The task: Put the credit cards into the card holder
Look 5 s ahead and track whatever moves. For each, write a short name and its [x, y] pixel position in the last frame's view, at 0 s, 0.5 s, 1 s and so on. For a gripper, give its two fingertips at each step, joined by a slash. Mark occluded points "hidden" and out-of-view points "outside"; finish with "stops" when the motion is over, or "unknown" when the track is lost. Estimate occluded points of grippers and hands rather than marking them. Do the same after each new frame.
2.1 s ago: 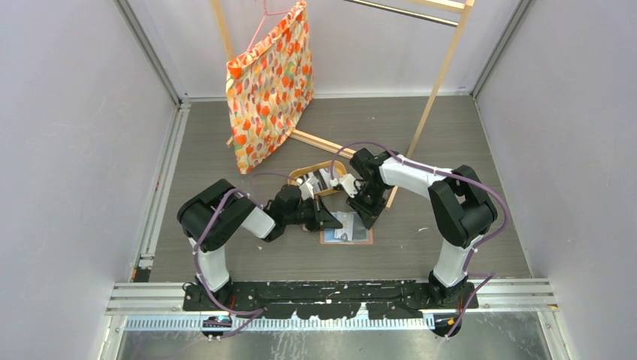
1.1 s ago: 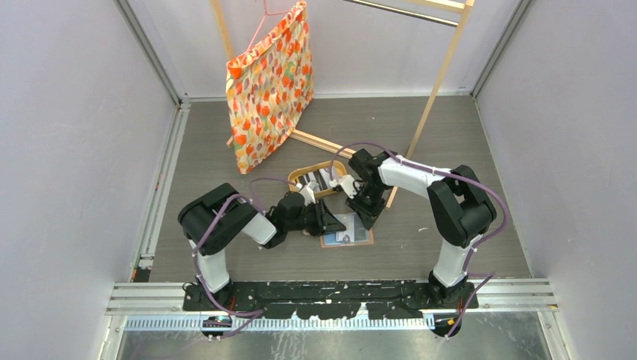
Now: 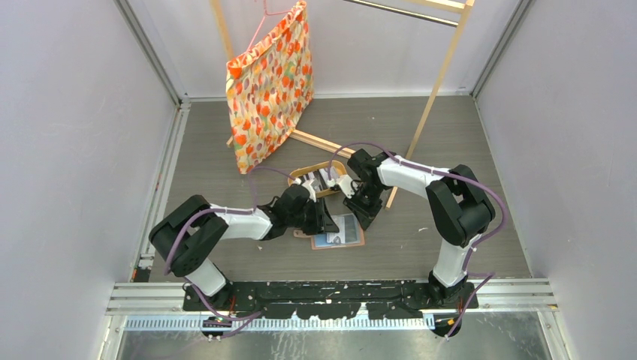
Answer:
white credit card: [335, 230] [336, 230] [337, 231] [335, 232] [336, 232] [339, 231] [341, 230] [344, 230] [347, 229] stops
robot's left gripper: [331, 231]/[338, 230] [333, 232]/[340, 231] [333, 233]/[342, 230] [327, 233]/[338, 231] [326, 233]/[337, 231] [329, 234]/[340, 232] [334, 233]/[344, 231] [338, 232]/[347, 229] [339, 231]/[348, 229] [344, 229]/[352, 226] [344, 228]/[350, 225]

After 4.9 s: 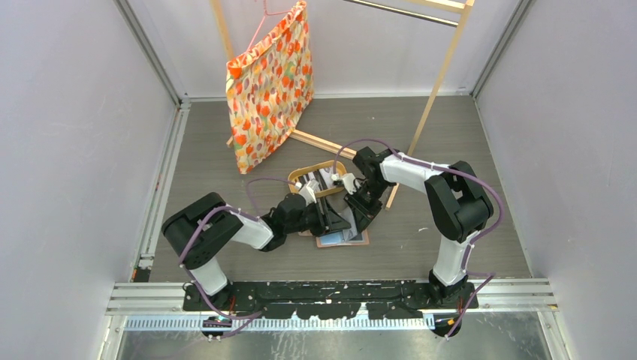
brown leather card holder: [341, 231] [338, 231] [332, 232] [331, 232] [331, 232] [331, 232] [331, 232] [330, 232] [326, 232] [331, 229] [344, 229]
white credit card: [348, 225] [346, 226] [341, 228] [340, 228] [340, 228] [340, 228] [340, 228] [339, 228] [334, 228] [335, 229] [343, 230]
robot's left gripper: [344, 228]/[351, 225] [341, 227]/[348, 224] [330, 226]/[340, 225] [307, 219]/[322, 220] [289, 238]/[306, 237] [287, 245]/[301, 242] [286, 241]/[300, 239] [298, 239]/[299, 239] [292, 236]/[293, 235] [311, 225]/[311, 224] [343, 211]/[344, 211]
robot's right gripper: [359, 231]/[361, 229] [358, 229]/[360, 227] [357, 225]/[358, 224] [354, 222]/[355, 220] [352, 224]/[353, 222] [352, 224]/[354, 222] [352, 224]/[354, 222] [352, 224]/[354, 222] [352, 224]/[353, 222] [352, 218]/[352, 218] [360, 205]/[361, 204]

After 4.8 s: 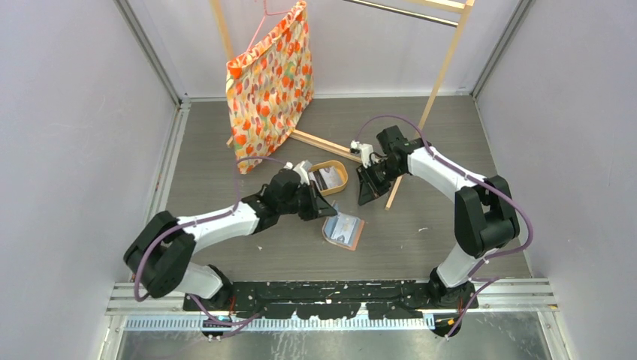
robot's left gripper: [335, 213]/[336, 213] [361, 223]/[362, 222] [365, 237]/[371, 236] [359, 229]/[367, 229] [329, 219]/[342, 222] [307, 226]/[326, 231] [319, 219]/[332, 223] [338, 222]/[349, 228] [348, 235]/[358, 242] [345, 232]/[356, 240] [320, 234]/[336, 241]
robot's right gripper: [360, 204]/[361, 203] [363, 202]/[364, 202] [364, 202]/[365, 201] [361, 201]/[362, 201] [358, 204]/[359, 203] [358, 206]/[358, 205] [357, 206]/[358, 205] [358, 206]/[358, 206] [355, 213]/[356, 212] [359, 225]/[359, 225] [360, 226]/[361, 226]

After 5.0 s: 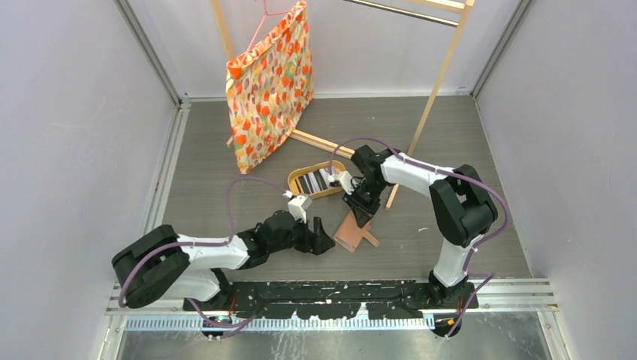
brown leather card holder: [353, 231] [354, 231] [354, 232] [357, 233] [343, 218] [350, 231] [356, 242] [360, 250] stops
robot's left gripper: [318, 237]/[334, 242] [333, 237]/[346, 232] [344, 236]/[351, 231] [350, 236]/[352, 235] [332, 221]/[335, 224] [334, 231]/[333, 235] [353, 242]/[351, 246] [356, 239]/[347, 263] [340, 237]/[347, 271] [346, 247]/[352, 256] [349, 245]/[351, 246]
robot's right gripper: [360, 226]/[360, 226] [360, 227]/[361, 226] [361, 228]/[361, 228] [365, 229]/[365, 227] [379, 206]/[379, 203] [383, 194]/[384, 192] [382, 195]/[383, 193] [378, 203]/[381, 199] [366, 221]/[370, 215] [361, 222]/[364, 219] [361, 223]/[364, 221]

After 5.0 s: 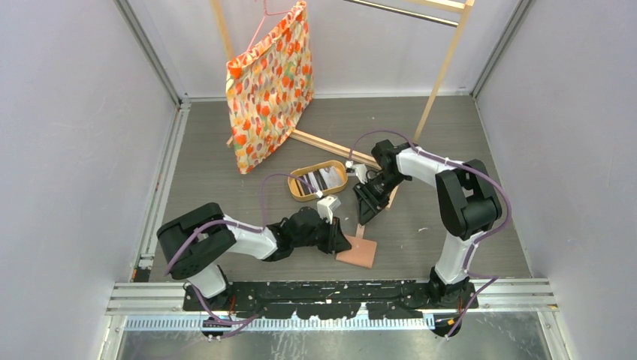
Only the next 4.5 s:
robot's right gripper: [361, 224]/[364, 221] [361, 225]/[364, 223] [362, 225]/[364, 224] [362, 226]/[362, 225] [362, 227]/[362, 227] [364, 239]/[364, 239] [363, 244]/[363, 244] [360, 247]/[360, 247] stops

